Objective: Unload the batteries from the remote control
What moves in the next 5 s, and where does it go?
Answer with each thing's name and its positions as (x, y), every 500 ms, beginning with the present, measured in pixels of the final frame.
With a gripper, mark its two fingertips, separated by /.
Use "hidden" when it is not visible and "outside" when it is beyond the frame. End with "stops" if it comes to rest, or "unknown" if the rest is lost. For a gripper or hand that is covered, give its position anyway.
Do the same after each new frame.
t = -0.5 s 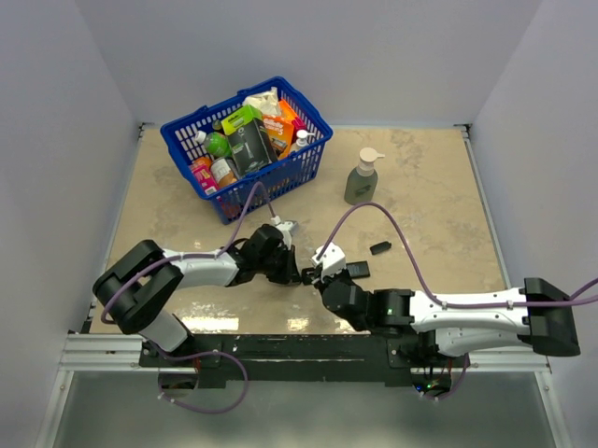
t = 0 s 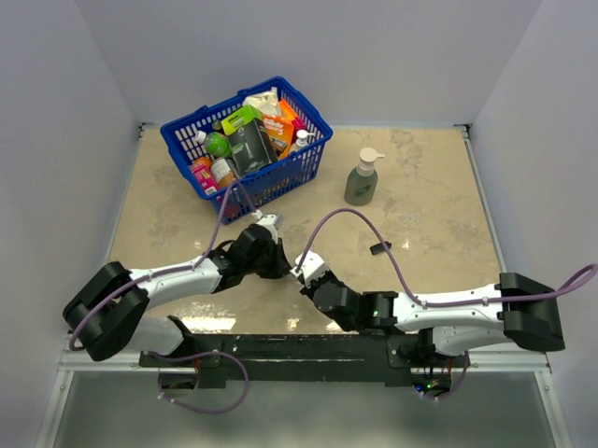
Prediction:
thin clear-handled screwdriver: hidden hidden hidden hidden hidden (306, 288) (304, 292) (303, 297) (298, 299) (298, 299) (298, 292)
robot's left gripper: (290, 269)/(291, 269) (267, 254)/(272, 253) (268, 255)/(275, 255) (269, 264)/(276, 264) (273, 273)/(278, 274) (279, 274)/(282, 274) (280, 273)/(283, 273) (279, 273)/(281, 274) (277, 273)/(281, 274) (270, 268)/(277, 268) (261, 250)/(271, 250)
robot's right gripper: (306, 273)/(308, 271) (283, 285)/(283, 283) (288, 282)/(289, 280) (294, 282)/(295, 280) (297, 283)/(298, 281) (306, 287)/(307, 285) (308, 290)/(309, 288) (305, 300)/(307, 298) (306, 307)/(307, 306) (306, 306)/(308, 305) (305, 301)/(307, 299)

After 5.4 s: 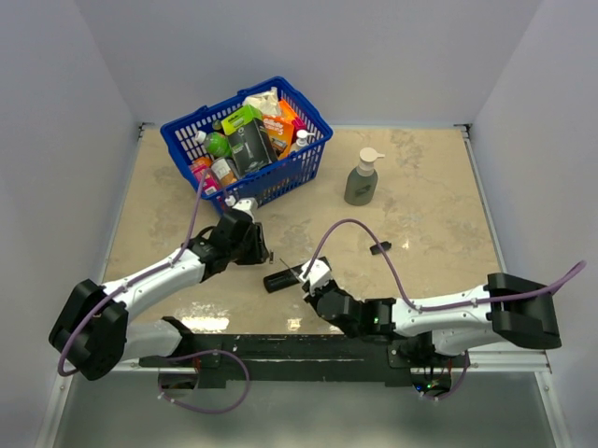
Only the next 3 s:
thin clear-handled screwdriver: (296, 274) (312, 263) (340, 254) (344, 261) stops
robot's left gripper: (257, 254)/(267, 254) (253, 248)/(267, 248) (239, 220)/(268, 229) (231, 222)/(262, 232) (229, 222)/(260, 232) (233, 217)/(262, 232) (232, 215)/(260, 232)
robot's right gripper: (307, 285)/(308, 284) (315, 272)/(317, 271) (346, 260)/(347, 259) (346, 269)/(348, 269) (339, 269)/(356, 268) (324, 248)/(356, 245) (357, 237)/(385, 235)

